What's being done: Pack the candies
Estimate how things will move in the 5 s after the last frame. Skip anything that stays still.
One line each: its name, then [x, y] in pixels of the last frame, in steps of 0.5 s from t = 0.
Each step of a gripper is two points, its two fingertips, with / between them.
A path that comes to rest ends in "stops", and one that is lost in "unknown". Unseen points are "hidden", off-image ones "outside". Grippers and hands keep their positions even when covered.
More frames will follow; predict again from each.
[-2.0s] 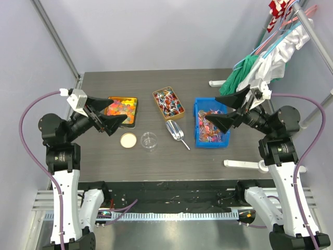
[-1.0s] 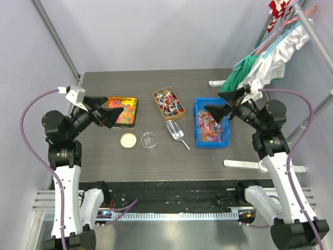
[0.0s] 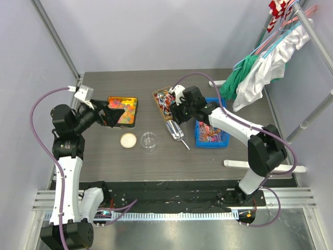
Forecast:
metal scoop: [176, 132] [176, 132] [175, 133] hidden hidden hidden hidden hidden hidden [143, 121] [149, 121]
robot's left gripper: [108, 102]/[124, 109] [109, 103]/[124, 110] [109, 103]/[124, 110] [113, 105]/[127, 112] [124, 109]/[133, 117] [131, 113]/[138, 119] [138, 117]/[144, 123] [140, 119]/[144, 124] [141, 121]/[142, 122] [141, 122]/[142, 123] [143, 118]/[143, 118]
robot's right gripper: [173, 120]/[181, 114] [177, 128]/[183, 123] [179, 133]/[181, 131] [178, 128]/[178, 128] [166, 122]/[166, 122] [163, 118]/[164, 118] [156, 120]/[157, 120] [151, 119]/[151, 119] [149, 117]/[149, 117] [152, 129]/[154, 116] [162, 129]/[164, 117]

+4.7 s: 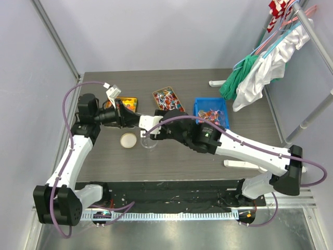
robot's left gripper: [142, 118]/[142, 119] [143, 118]/[143, 119] [143, 119]/[143, 120] [143, 119]/[143, 120] [143, 121]/[144, 121] [144, 122]/[144, 123] [144, 122]/[144, 122] [144, 122]/[144, 122] [143, 121]/[143, 121] [143, 120]/[143, 121] [127, 103]/[136, 109]
robot's right gripper: [161, 126]/[163, 113] [161, 128]/[163, 118] [158, 127]/[159, 120] [159, 125]/[159, 122] [156, 127]/[156, 122] [157, 129]/[159, 120] [161, 130]/[163, 121] [158, 131]/[160, 122] [157, 128]/[158, 122] [158, 125]/[158, 124] [167, 129]/[167, 128]

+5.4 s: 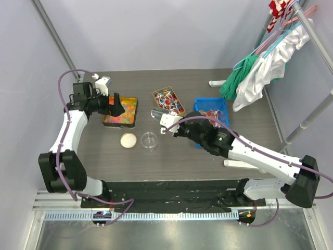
metal scoop: [163, 116] [165, 115] [164, 119] [163, 122] [162, 124] [162, 126] [161, 124] [154, 112] [150, 95] [150, 90] [150, 91]
square tin of gummy candies: [120, 112] [120, 112] [120, 112] [119, 112] [119, 113] [119, 114] [121, 116] [123, 111] [127, 110] [131, 113] [132, 114]
round cream jar lid: [128, 140] [128, 140] [128, 140] [128, 140] [128, 140] [128, 141] [129, 144] [129, 147] stops
robot's left gripper: [110, 106]/[124, 110] [99, 106]/[111, 108] [102, 106]/[107, 107] [104, 107]/[106, 108] [105, 108]/[107, 109] [108, 107]/[109, 107] [113, 110]/[113, 110] [113, 103]/[113, 103] [120, 104]/[120, 104] [124, 112]/[124, 112] [129, 111]/[129, 111]
robot's right gripper: [180, 120]/[180, 119] [182, 120]/[182, 119] [181, 124]/[182, 124] [180, 126]/[180, 126] [179, 128]/[179, 127] [178, 130]/[178, 129] [178, 129]/[179, 129] [171, 116]/[171, 115] [165, 99]/[165, 98] [166, 93]/[166, 92] [165, 97]/[165, 96]

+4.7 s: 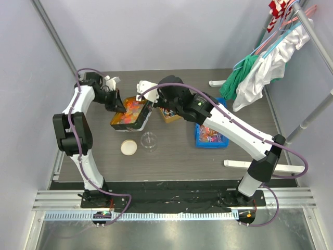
metal scoop: [151, 91] [149, 92] hidden hidden [143, 110] [139, 114] hidden hidden hidden hidden [135, 116]
square tin of gummy candies: [132, 114] [132, 114] [127, 113] [129, 115] [134, 117] [135, 119] [135, 120] [134, 121] [134, 121] stops
robot's left gripper: [127, 112]/[127, 112] [128, 113]/[129, 113] [115, 108]/[116, 108] [121, 111]/[121, 111] [122, 111]/[122, 111] [122, 112]/[123, 112] [122, 114]/[122, 114] [122, 116]/[122, 116] [121, 115]/[121, 115] [121, 112]/[122, 112] [122, 111]/[122, 111]
robot's right gripper: [166, 95]/[166, 94] [163, 95]/[163, 95] [158, 101]/[158, 100] [156, 107]/[156, 106] [155, 110]/[154, 109] [151, 112]/[151, 111] [147, 116]/[147, 116] [142, 122]/[142, 121] [138, 126]/[137, 126] [142, 126]/[142, 126] [144, 124]/[144, 123]

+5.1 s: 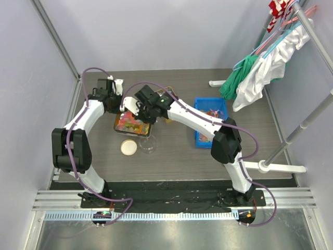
metal scoop: [135, 116] [138, 115] [150, 123] [159, 136] [161, 138] [159, 138] [157, 137] hidden hidden [155, 118] hidden
square tin of gummy candies: [134, 118] [131, 116] [123, 112] [118, 112] [117, 116] [117, 117] [117, 117] [117, 118] [117, 118] [121, 110] [129, 112]
robot's left gripper: [122, 111]/[122, 111] [118, 111]/[119, 111] [110, 109]/[110, 109] [104, 110]/[104, 110] [102, 115]/[103, 115] [102, 116]/[103, 116] [102, 116]/[103, 116] [103, 116]/[103, 116] [104, 116]/[104, 116] [111, 108]/[111, 108] [119, 105]/[119, 105]
robot's right gripper: [145, 122]/[145, 121] [152, 119]/[152, 118] [165, 126]/[165, 125] [173, 136]/[173, 135] [175, 137]/[175, 136] [176, 138]/[175, 137] [173, 135]/[173, 134] [174, 134]/[174, 133] [170, 126]/[169, 125] [177, 118]/[177, 117] [165, 116]/[166, 115]

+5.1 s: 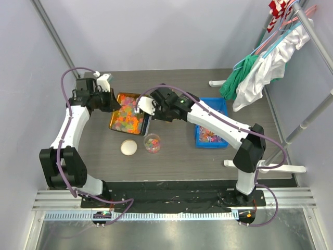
metal scoop: hidden [155, 112] [158, 112] hidden [162, 83] [161, 85] [155, 91] hidden [146, 116] [143, 114] [142, 116]
square tin of gummy candies: [131, 114] [129, 114] [129, 114] [129, 115] [132, 119] [133, 120] [131, 127] [132, 126] [133, 126] [135, 126] [135, 128]
robot's left gripper: [120, 107]/[121, 107] [120, 107]/[121, 107] [121, 108]/[121, 108] [119, 109]/[120, 109] [123, 115]/[123, 115] [128, 117]/[129, 117] [122, 122]/[123, 122] [121, 117]/[121, 117] [122, 116]/[123, 117] [123, 116]/[124, 117] [122, 122]/[122, 122]
robot's right gripper: [164, 115]/[164, 114] [164, 114]/[164, 113] [164, 113]/[164, 112] [175, 98]/[175, 97] [177, 88]/[177, 87] [176, 91]/[176, 90] [172, 96]/[172, 95] [159, 115]/[159, 114] [159, 119]/[159, 118] [154, 113]/[153, 112] [150, 120]/[150, 120]

